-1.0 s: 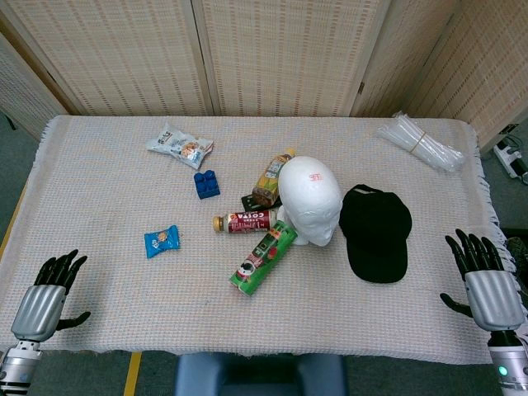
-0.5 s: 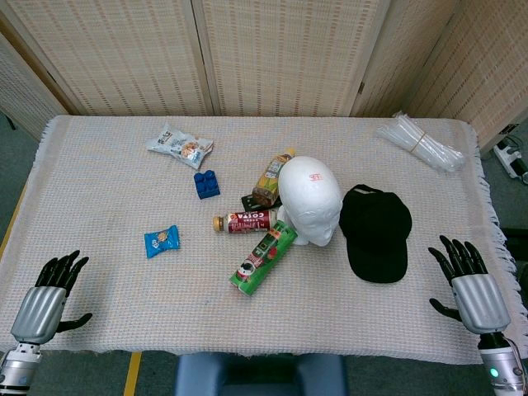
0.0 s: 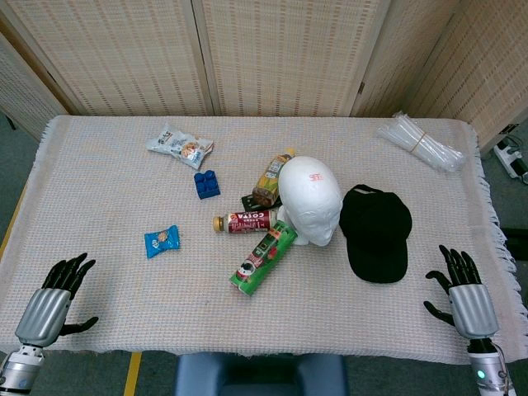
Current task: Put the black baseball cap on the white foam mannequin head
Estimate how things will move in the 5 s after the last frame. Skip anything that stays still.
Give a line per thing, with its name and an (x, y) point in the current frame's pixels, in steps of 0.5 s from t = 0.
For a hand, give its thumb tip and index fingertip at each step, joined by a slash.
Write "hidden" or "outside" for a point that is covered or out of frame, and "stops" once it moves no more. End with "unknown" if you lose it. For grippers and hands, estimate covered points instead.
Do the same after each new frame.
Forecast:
black baseball cap: (376, 232) (376, 232) (376, 232) (375, 231) (375, 228) (378, 220) (383, 209) (393, 188) (391, 154) (364, 120) (310, 134)
left robot hand: (97, 318)/(95, 261) (98, 318)/(94, 259) (96, 315)/(88, 256) (92, 313)/(82, 253) (88, 311)/(77, 251) (84, 309)/(70, 249) stops
right robot hand: (424, 302)/(427, 276) (405, 287)/(408, 266) (390, 286)/(392, 265) (380, 280)/(383, 263) (377, 273)/(380, 259) (386, 263)/(389, 250) (405, 247)/(409, 234) (427, 217)/(429, 208) (431, 178)/(433, 170) (407, 141)/(409, 134) (350, 150)/(350, 141)

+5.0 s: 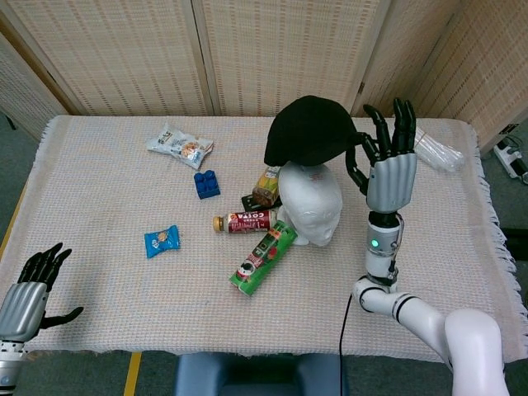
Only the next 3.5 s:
black baseball cap: (310, 132) (304, 166) (312, 195) (311, 193) (318, 206) stops
right robot hand: (351, 148)/(351, 139) (334, 188)/(337, 180) (341, 227)/(343, 219) (348, 238)/(350, 230) (357, 248)/(360, 236) (365, 259)/(373, 230) (413, 272)/(431, 226) (455, 294)/(474, 237)

